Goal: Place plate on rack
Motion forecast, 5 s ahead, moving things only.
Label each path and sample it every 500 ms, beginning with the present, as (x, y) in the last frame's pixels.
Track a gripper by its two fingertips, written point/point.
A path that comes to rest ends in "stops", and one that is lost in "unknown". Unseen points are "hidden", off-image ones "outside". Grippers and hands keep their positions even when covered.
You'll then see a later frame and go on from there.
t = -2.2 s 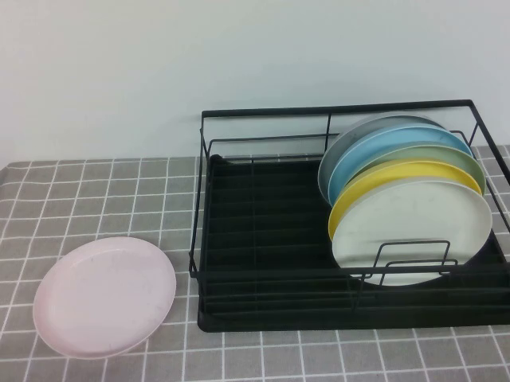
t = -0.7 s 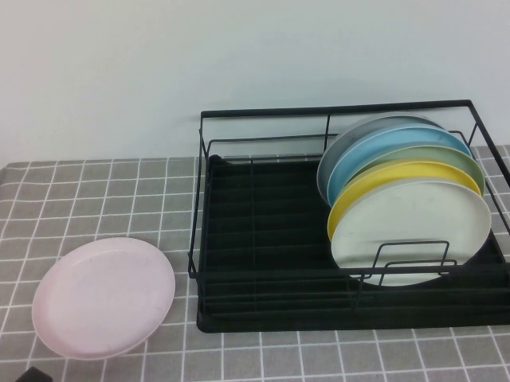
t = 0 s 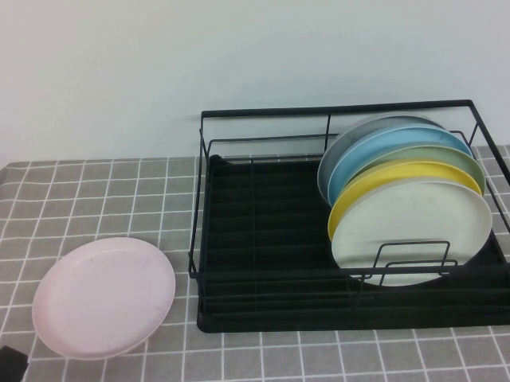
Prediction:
pink plate: (104, 298) (104, 298) (104, 298) (104, 298) (104, 298) (104, 298) (104, 291) (105, 284) (103, 244) (124, 182) (246, 218)
left gripper: (22, 353)/(24, 364) outside (5, 348)/(8, 358) (13, 319)/(15, 333) (22, 289)/(21, 309) (30, 260)/(28, 284) (35, 258)/(34, 283) (40, 257)/(41, 282) (35, 229)/(36, 249) (40, 178)/(39, 186) (142, 192)/(137, 201)
right gripper: outside outside outside outside outside (456, 272)/(457, 258) (454, 275)/(456, 261) (452, 278)/(454, 263) (452, 284)/(454, 269) (455, 289)/(455, 273) (462, 270)/(453, 250)

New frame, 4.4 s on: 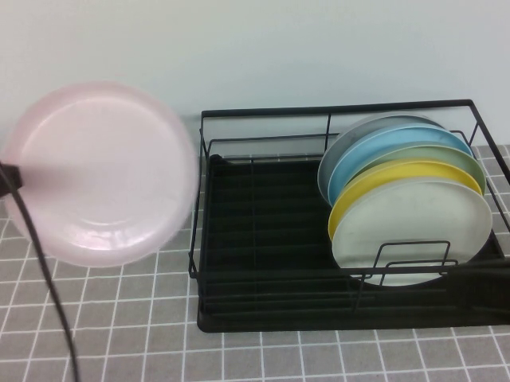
pink plate: (100, 174) (222, 211) (324, 243) (339, 253) (334, 241) (350, 241) (371, 244) (426, 181) (451, 196) (439, 194) (425, 218)
left gripper: (20, 175)/(19, 183) (121, 189)/(117, 198) (207, 203)/(201, 212) (227, 211)/(219, 220) (230, 201)/(222, 210) (254, 164)/(239, 183) (284, 121)/(259, 151) (215, 136)/(211, 146) (183, 216)/(179, 225) (178, 221)/(174, 229) (175, 223)/(171, 230)
right gripper: (454, 293)/(456, 277) (460, 274)/(453, 255) (467, 241)/(457, 222) (471, 181)/(476, 169) (454, 225)/(456, 205) (441, 235)/(445, 220) (430, 237)/(435, 231) (480, 175)/(485, 171) (488, 174)/(494, 166) (463, 170)/(468, 159) (442, 196)/(448, 181)

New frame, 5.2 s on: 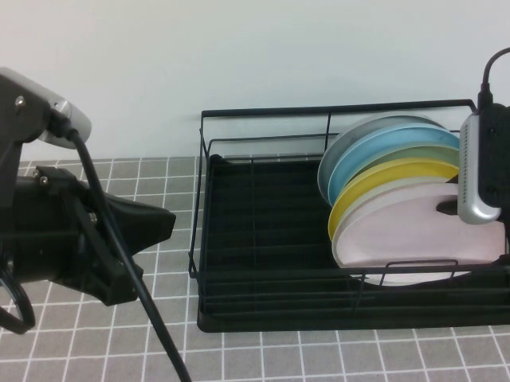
pink plate: (421, 230) (419, 252) stops
left gripper: (175, 223)/(171, 231) (174, 230)/(170, 238) (177, 251)/(173, 259) (158, 288)/(156, 297) (152, 312)/(150, 321) (158, 314)/(156, 324) (112, 310)/(111, 320) (44, 303)/(44, 314) outside outside outside
right gripper: (437, 208)/(442, 193) (435, 208)/(440, 167) outside outside outside outside outside outside outside outside outside

